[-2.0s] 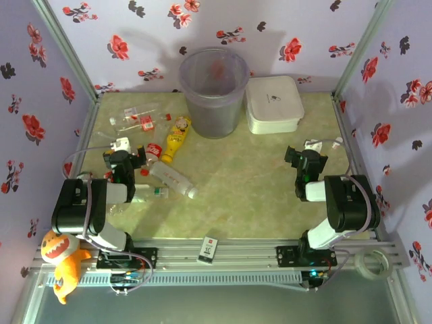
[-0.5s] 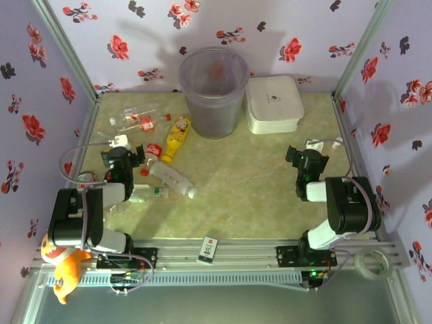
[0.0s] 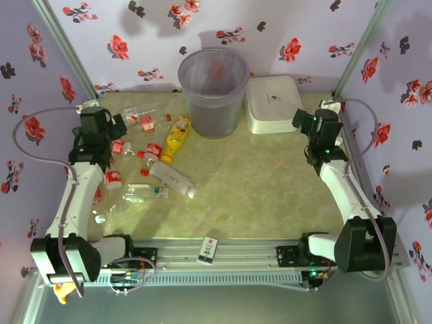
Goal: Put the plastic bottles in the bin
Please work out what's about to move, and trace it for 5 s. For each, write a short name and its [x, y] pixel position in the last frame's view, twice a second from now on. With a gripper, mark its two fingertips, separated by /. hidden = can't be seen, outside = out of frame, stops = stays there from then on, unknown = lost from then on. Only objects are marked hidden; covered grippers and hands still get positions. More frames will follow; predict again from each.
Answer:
bottle with red and green label: [92, 194] [92, 194] [92, 194] [95, 193] [95, 189] [114, 144] [160, 111] [173, 105] [177, 106] [188, 97] [215, 62]
robot's left gripper: [86, 129]/[113, 120] [82, 189]/[101, 173] [84, 198]/[98, 183] [88, 201]/[100, 189] [88, 194]/[97, 185] [103, 144]/[112, 136] [161, 117]/[166, 110] [170, 114]/[173, 107] [175, 114]/[178, 107] [166, 117]/[172, 100] [131, 146]/[145, 130]
robot's right gripper: [304, 113]/[329, 121] [281, 131]/[305, 137] [276, 131]/[300, 137] [270, 129]/[292, 135] [224, 119]/[243, 116] [189, 124]/[207, 119] [171, 133]/[187, 130] [174, 128]/[186, 125] [177, 123]/[186, 120] [186, 120]/[195, 118] [218, 68]/[228, 67]

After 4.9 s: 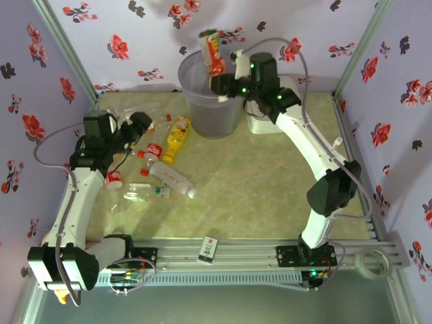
clear cola bottle with red cap: [113, 187] [113, 187] [113, 187] [113, 187] [113, 187] [112, 186] [111, 184] [112, 177] [129, 147] [174, 125] [181, 119]
yellow bottle: [176, 138] [176, 138] [177, 138] [182, 139] [186, 140] [185, 139] stops
robot's left gripper: [137, 136]/[149, 120] [119, 174]/[135, 159] [99, 192]/[117, 174] [99, 193]/[118, 175] [97, 191]/[117, 174] [94, 187]/[115, 172] [103, 186]/[117, 175] [96, 172]/[106, 164] [121, 142]/[129, 135] [167, 123]/[172, 115] [173, 116]/[178, 109]
robot's right gripper: [212, 82]/[221, 80] [217, 76]/[226, 75] [216, 76]/[226, 75] [211, 77]/[226, 74] [214, 69]/[231, 66] [239, 100]/[259, 96] [243, 122]/[262, 120] [242, 121]/[262, 119] [202, 128]/[219, 122] [180, 134]/[195, 131] [176, 136]/[187, 135]

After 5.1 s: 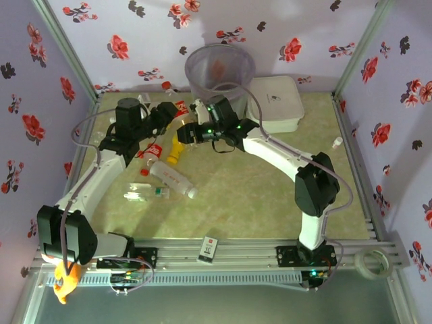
clear cola bottle with red cap: [183, 117] [193, 97] [220, 41] [218, 59] [217, 66] [216, 73] [216, 81] [215, 85] stops
clear cola bottle with red cap: [117, 145] [117, 145] [117, 145] [117, 145] [117, 145] [117, 145] [117, 145] [117, 145] [113, 141] [119, 129] [146, 122]
robot's left gripper: [173, 117]/[178, 109] [146, 118]/[156, 101] [125, 138]/[137, 120] [118, 149]/[130, 130] [118, 156]/[130, 136] [115, 158]/[128, 139] [107, 157]/[121, 139] [110, 153]/[122, 136] [113, 152]/[121, 141] [112, 128]/[119, 117] [172, 120]/[178, 113]
robot's right gripper: [177, 136]/[186, 135] [192, 115]/[201, 113] [215, 61]/[225, 60] [216, 77]/[225, 75] [213, 82]/[227, 78] [210, 74]/[229, 68] [219, 68]/[241, 60] [239, 110]/[262, 101] [251, 130]/[274, 122] [221, 128]/[242, 118] [180, 132]/[196, 127]

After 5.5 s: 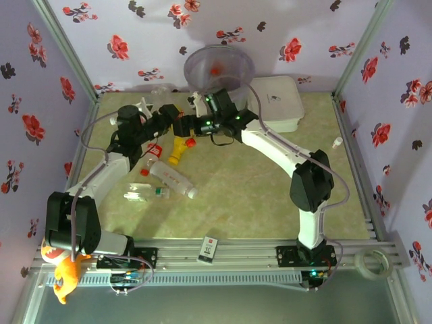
clear cola bottle with red cap: [173, 114] [176, 102] [196, 65] [212, 58] [216, 61] [215, 65] [219, 80] [224, 90] stops
robot's left gripper: [176, 116]/[180, 109] [171, 117]/[178, 104] [141, 136]/[153, 121] [131, 176]/[147, 160] [128, 184]/[145, 168] [128, 186]/[145, 169] [128, 186]/[145, 170] [126, 190]/[143, 173] [121, 199]/[136, 177] [126, 198]/[136, 174] [132, 200]/[138, 177]
robot's right gripper: [173, 131]/[185, 130] [178, 122]/[187, 122] [194, 85]/[205, 82] [210, 75]/[222, 73] [215, 80]/[226, 77] [214, 80]/[227, 77] [211, 80]/[229, 75] [208, 77]/[228, 71] [212, 79]/[235, 73] [234, 113]/[257, 106] [237, 135]/[258, 130]

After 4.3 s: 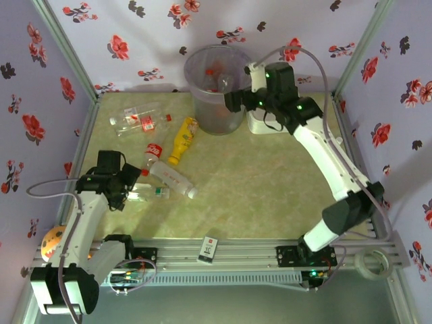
clear bottle with green neck band: [146, 192] [146, 192] [146, 192] [144, 178] [154, 153] [171, 140] [178, 134] [180, 131] [193, 111] [214, 82] [226, 66]
robot's left gripper: [124, 199]/[135, 175] [130, 199]/[137, 175] [136, 203]/[140, 184] [129, 190]/[131, 176] [146, 152]/[151, 141] [169, 136]/[174, 127] [171, 131]/[176, 123] [169, 133]/[178, 118] [151, 137]/[163, 121] [145, 153]/[160, 137] [142, 156]/[159, 141]
robot's right gripper: [228, 96]/[252, 88] [237, 135]/[259, 131] [237, 137]/[258, 132] [211, 147]/[230, 137] [177, 155]/[191, 147] [182, 149]/[192, 146] [183, 149]/[191, 147] [185, 146]/[191, 145] [198, 122]/[206, 119] [229, 74]/[239, 71] [229, 82]/[238, 78]

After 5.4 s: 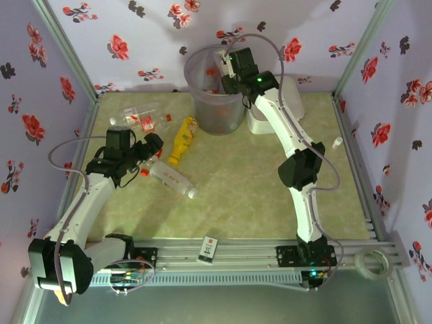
clear bottle with green neck band: [226, 70] hidden hidden [234, 94] stops
clear cola bottle with red cap: [155, 148] [155, 148] [155, 148] [155, 148] [155, 148] [156, 153] [150, 147] [152, 142] [161, 141] [167, 134] [173, 124]
frosted bottle with white cap: [173, 179] [173, 179] [173, 179] [173, 179] [173, 179] [178, 180] [182, 182] stops
robot's left gripper: [142, 158]/[159, 142] [140, 158]/[158, 143] [136, 157]/[157, 145] [142, 143]/[163, 137] [149, 139]/[166, 135] [155, 140]/[164, 139] [146, 139]/[154, 137] [139, 128]/[146, 124] [157, 129]/[160, 124] [160, 125]/[163, 119] [145, 127]/[154, 111]
robot's right gripper: [228, 83]/[238, 79] [225, 81]/[240, 76] [225, 80]/[245, 73] [238, 114]/[259, 108] [242, 136]/[263, 132] [237, 130]/[256, 126] [233, 117]/[251, 114] [187, 142]/[203, 136] [167, 149]/[182, 145] [167, 151]/[178, 149] [174, 138]/[185, 135]

